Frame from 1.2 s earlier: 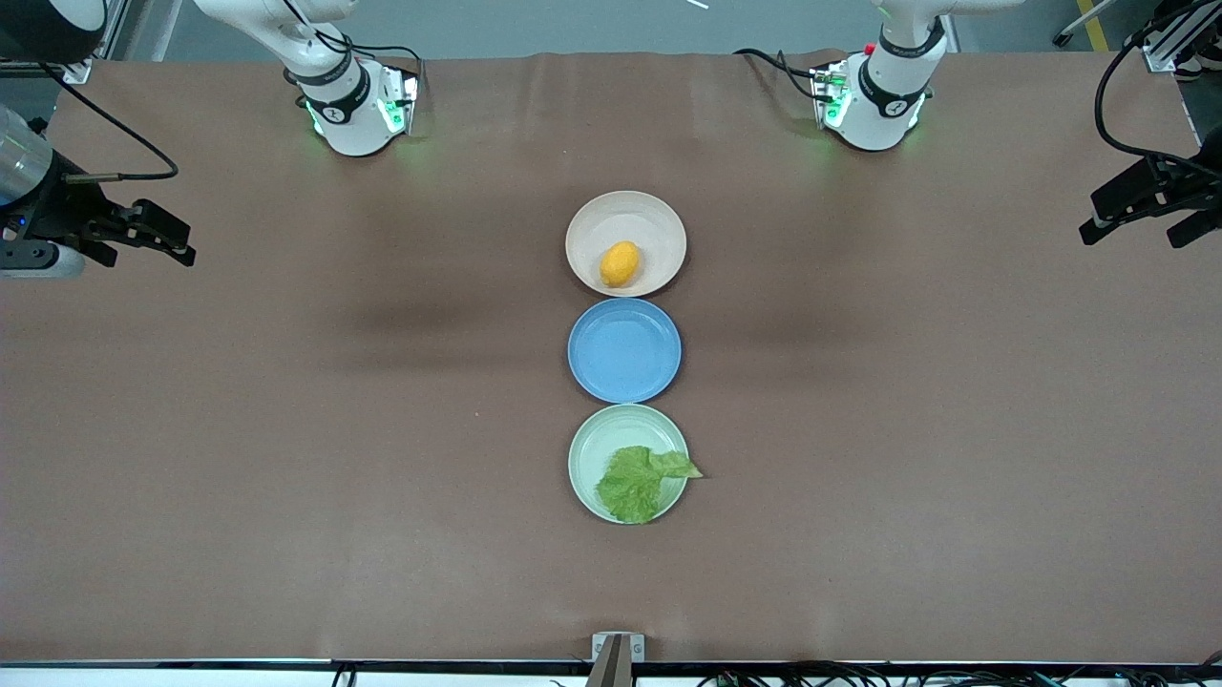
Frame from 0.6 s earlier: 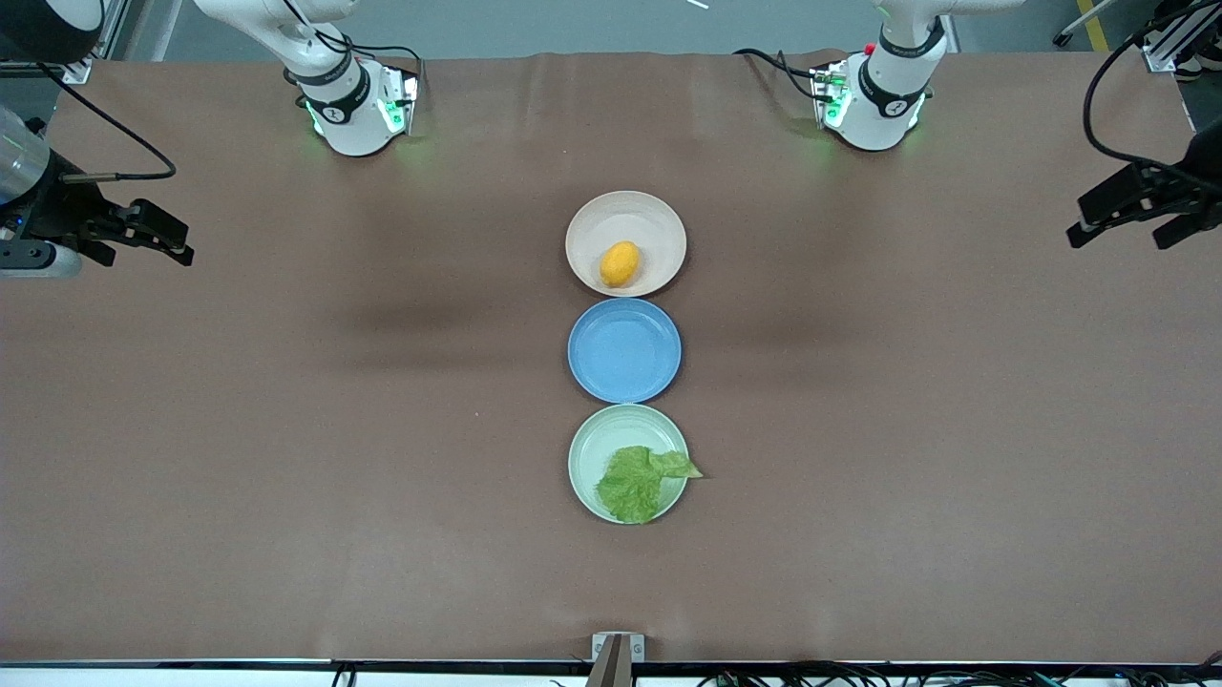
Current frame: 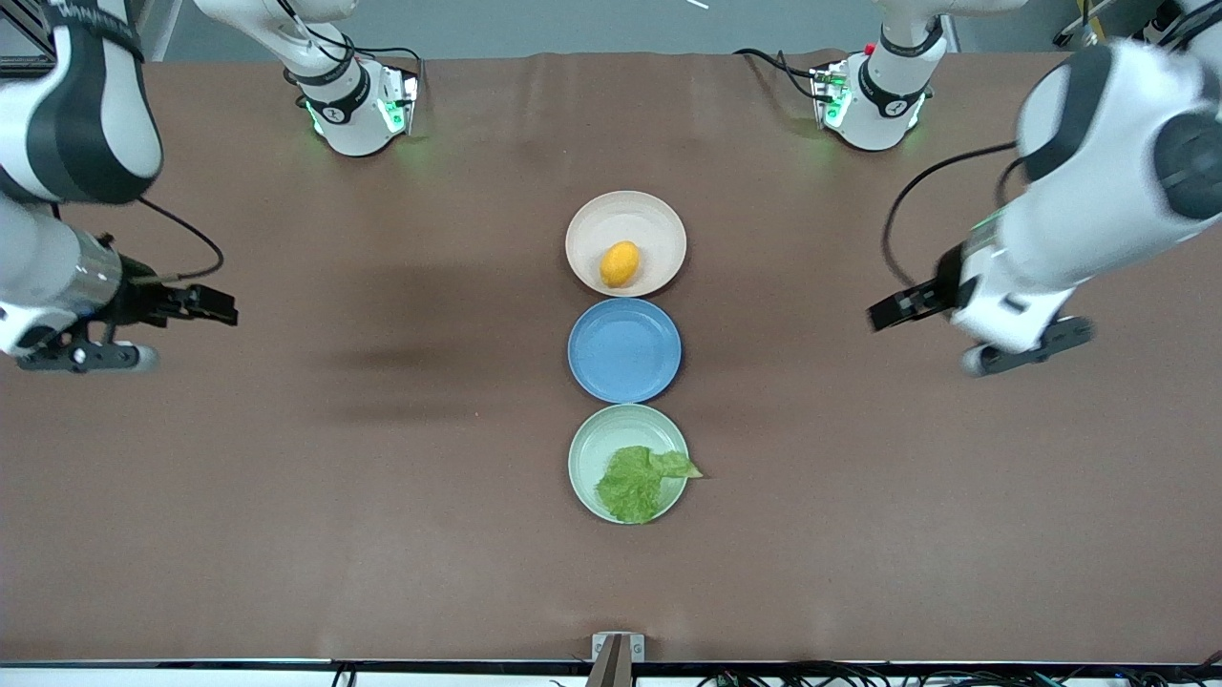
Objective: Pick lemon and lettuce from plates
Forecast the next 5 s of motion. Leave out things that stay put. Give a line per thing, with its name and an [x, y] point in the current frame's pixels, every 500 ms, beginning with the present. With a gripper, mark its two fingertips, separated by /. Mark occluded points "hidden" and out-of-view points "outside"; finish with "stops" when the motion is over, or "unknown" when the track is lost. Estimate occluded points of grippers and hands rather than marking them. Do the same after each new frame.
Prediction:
yellow lemon: [619, 263] [619, 263] [619, 263] [619, 263] [619, 263] [619, 263] [619, 263] [608, 269] [510, 306] [372, 362] [319, 397]
green lettuce leaf: [644, 483] [644, 483] [644, 483] [644, 483] [644, 483] [644, 483] [640, 483] [634, 485] [647, 465] [722, 421] [795, 385]
robot's left gripper: [876, 324]/[938, 303] [740, 391]/[776, 346] [713, 479]/[714, 424] [687, 488]/[683, 436] [678, 495]/[675, 445] [674, 493]/[671, 445] [668, 479]/[667, 459] [657, 474]/[657, 471] [664, 466]/[664, 463] [752, 419]/[753, 416] [831, 382]/[832, 379]
robot's right gripper: [168, 319]/[233, 317] [301, 303]/[359, 315] [481, 258]/[532, 279] [570, 262]/[613, 283] [589, 259]/[631, 279] [590, 257]/[632, 276] [601, 253]/[638, 271] [603, 262]/[632, 276] [501, 294]/[538, 305] [317, 369]/[357, 369] [302, 399]/[339, 396]

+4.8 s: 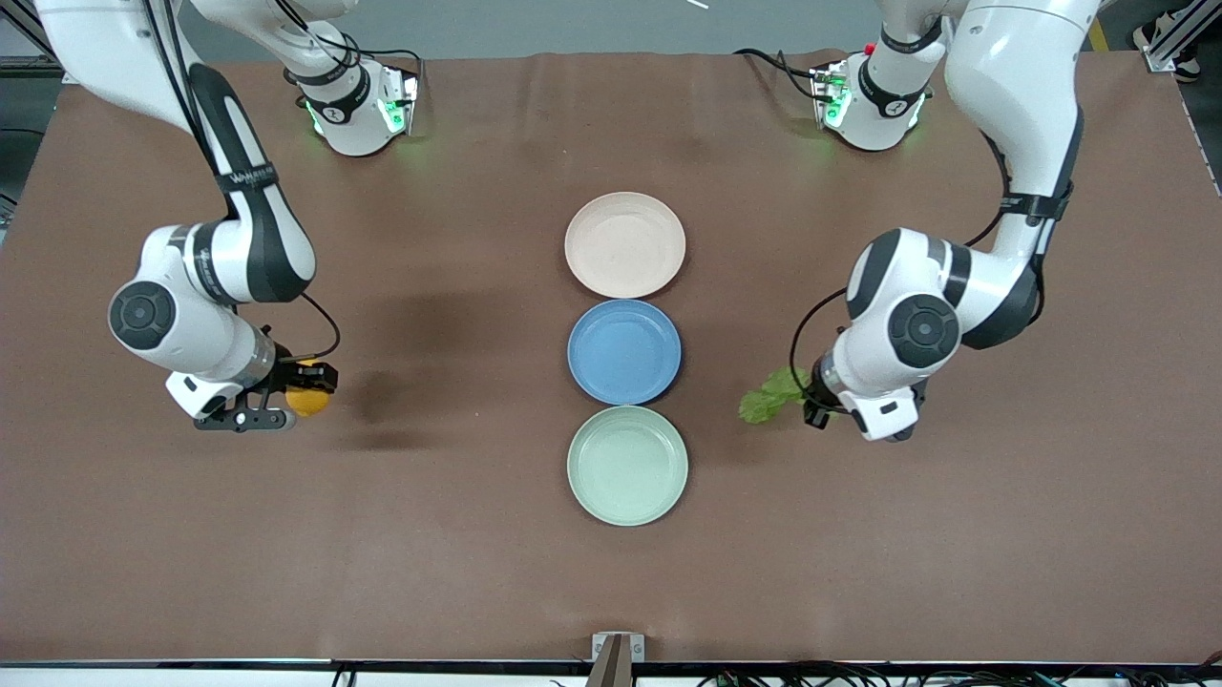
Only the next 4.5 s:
yellow lemon: [307, 391] [331, 402] stops
green lettuce leaf: [777, 397] [818, 372] [852, 373] [855, 378] stops
robot's left gripper: [809, 397]/[810, 394] [849, 375]/[850, 373] [887, 381]/[888, 378] [885, 405]/[900, 380] [903, 432]/[932, 387] [971, 378]/[1033, 365] [1028, 323]/[1104, 318] [1038, 316]/[1117, 312] [1044, 315]/[1123, 310] [1056, 289]/[1138, 284]
robot's right gripper: [292, 389]/[330, 388] [316, 402]/[350, 398] [307, 404]/[354, 398] [241, 373]/[297, 368] [164, 372]/[229, 368] [158, 372]/[223, 369] [133, 344]/[202, 340] [110, 293]/[181, 291] [128, 286]/[199, 281] [125, 279]/[197, 274]

